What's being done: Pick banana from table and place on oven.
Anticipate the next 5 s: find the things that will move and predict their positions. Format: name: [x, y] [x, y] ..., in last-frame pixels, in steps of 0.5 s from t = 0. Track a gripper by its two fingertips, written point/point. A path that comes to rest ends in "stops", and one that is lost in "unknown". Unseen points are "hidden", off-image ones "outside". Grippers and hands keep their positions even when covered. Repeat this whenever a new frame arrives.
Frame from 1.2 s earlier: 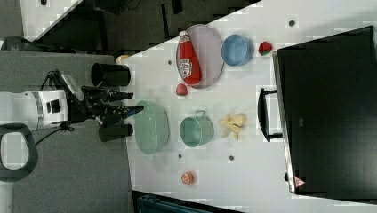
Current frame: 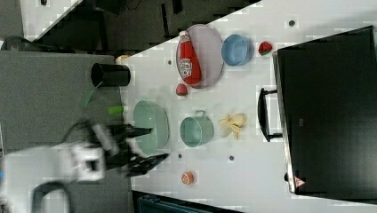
peeled yellow toy banana: [233, 125] [233, 125] [233, 123] [232, 122] [232, 121] [206, 118] [163, 122] [206, 126] [264, 126] [292, 116] [307, 112]
black robot gripper: [153, 129]/[169, 155] [201, 119]/[213, 138] [209, 119]/[220, 134] [218, 118]/[226, 130] [227, 118]/[233, 125] [200, 115]/[207, 124] [157, 119]/[165, 130] [200, 123]/[207, 134] [257, 124]/[263, 135] [285, 118]/[292, 129] [264, 118]/[274, 133]

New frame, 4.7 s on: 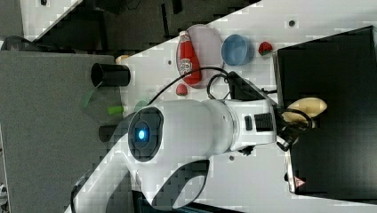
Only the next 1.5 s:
peeled yellow toy banana: [305, 112] [309, 112] [313, 113] [316, 113]
black robot gripper: [297, 116]/[304, 127] [238, 120]/[250, 138] [179, 125]/[196, 148] [127, 129]/[148, 157]

